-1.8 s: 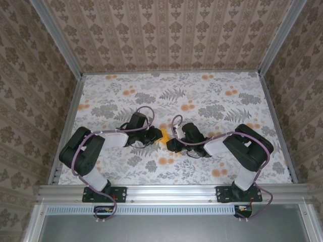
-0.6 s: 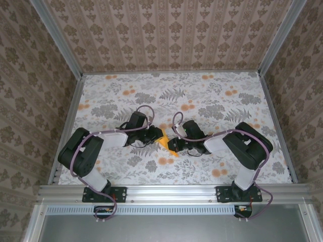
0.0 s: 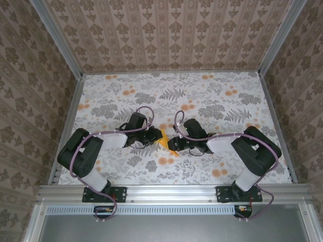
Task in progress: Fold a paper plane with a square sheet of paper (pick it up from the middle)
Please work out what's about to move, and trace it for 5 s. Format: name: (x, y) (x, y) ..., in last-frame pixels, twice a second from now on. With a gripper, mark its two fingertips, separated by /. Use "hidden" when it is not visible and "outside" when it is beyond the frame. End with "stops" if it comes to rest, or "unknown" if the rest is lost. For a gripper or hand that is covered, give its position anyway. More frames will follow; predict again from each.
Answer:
robot's right gripper: (167, 145)/(170, 145) (169, 149)/(172, 148) (169, 150)/(170, 150) (168, 150)/(169, 150) (168, 150)/(169, 150) (167, 150)/(169, 150) (167, 150)/(169, 150) (167, 149)/(169, 149) (170, 151)/(172, 151) (169, 151)/(173, 150) (167, 148)/(171, 147)

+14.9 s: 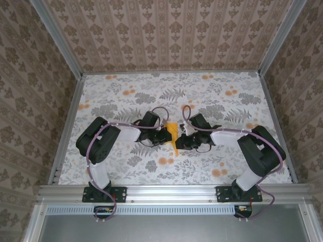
orange folded paper: (173, 136) (173, 136) (173, 136) (173, 136) (173, 136) (173, 136) (174, 136) (176, 139) stops
robot's left gripper: (171, 141)/(172, 140) (171, 141)/(172, 140) (171, 141)/(172, 140) (171, 141)/(172, 140) (171, 141)/(172, 140) (171, 141)/(172, 140) (171, 140)/(172, 140) (170, 134)/(172, 134) stops
robot's right gripper: (175, 147)/(176, 148) (174, 150)/(175, 150) (174, 151)/(175, 151) (173, 153)/(174, 153) (175, 154)/(175, 154) (172, 148)/(173, 148) (174, 150)/(175, 150) (179, 154)/(180, 155) stops

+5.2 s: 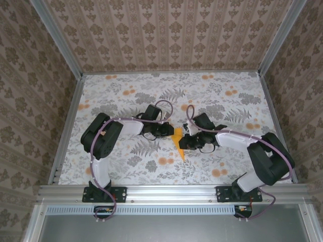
orange folded paper: (178, 140) (178, 140) (179, 139) (179, 139) (179, 139) (179, 139) (176, 137) (174, 136) stops
robot's left gripper: (172, 134)/(174, 133) (172, 134)/(174, 133) (173, 130)/(175, 130) (175, 135)/(177, 134) (174, 136)/(176, 136) (169, 130)/(171, 129) (159, 120)/(161, 120) (169, 129)/(170, 129) stops
robot's right gripper: (178, 147)/(180, 148) (174, 142)/(175, 142) (177, 143)/(178, 143) (178, 142)/(179, 143) (178, 143)/(179, 143) (179, 144)/(180, 144) (176, 143)/(178, 143) (172, 139)/(173, 139) (169, 143)/(170, 143) (172, 147)/(173, 147) (177, 153)/(178, 153)

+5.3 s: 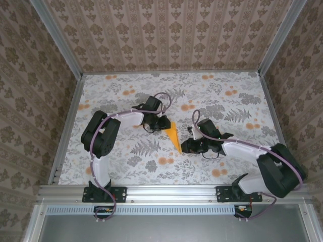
orange folded paper: (173, 135) (173, 135) (173, 136) (172, 135) (173, 131) (177, 134) (176, 136) (176, 136) (176, 136) (178, 137) (179, 138)
robot's left gripper: (167, 128)/(169, 128) (163, 129)/(173, 127) (165, 133)/(176, 132) (162, 134)/(167, 134) (168, 130)/(168, 130) (172, 133)/(172, 133) (170, 135)/(170, 135) (170, 135)/(170, 135) (170, 136)/(170, 136) (167, 137)/(168, 137) (158, 135)/(164, 132)
robot's right gripper: (181, 150)/(183, 150) (190, 130)/(200, 132) (194, 131)/(204, 134) (194, 130)/(204, 134) (192, 129)/(201, 133) (183, 134)/(191, 136) (176, 137)/(183, 138) (173, 142)/(180, 142) (175, 143)/(179, 143) (175, 143)/(178, 143) (179, 142)/(180, 142)

